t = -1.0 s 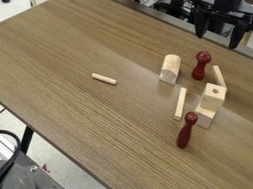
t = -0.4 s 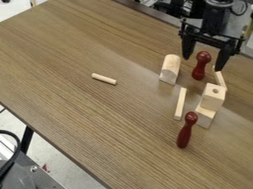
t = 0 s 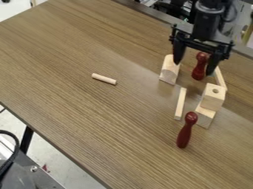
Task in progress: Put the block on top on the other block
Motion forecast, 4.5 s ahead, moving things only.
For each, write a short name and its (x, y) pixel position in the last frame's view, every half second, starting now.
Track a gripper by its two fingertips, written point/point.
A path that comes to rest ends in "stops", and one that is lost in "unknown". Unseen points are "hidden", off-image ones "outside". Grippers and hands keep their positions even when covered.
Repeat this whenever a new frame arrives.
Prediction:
rounded wooden block: (170, 69) (170, 69) (169, 70) (175, 62) (208, 28) (221, 54) (220, 72) (217, 77) (215, 81) (218, 82)
black robot gripper: (176, 65)/(208, 75) (159, 63)/(188, 72) (157, 73)/(177, 80) (163, 65)/(183, 72) (194, 32)/(217, 40) (207, 58)/(233, 66) (206, 76)/(232, 84) (202, 82)/(228, 89) (201, 86)/(228, 93) (203, 88)/(231, 94)

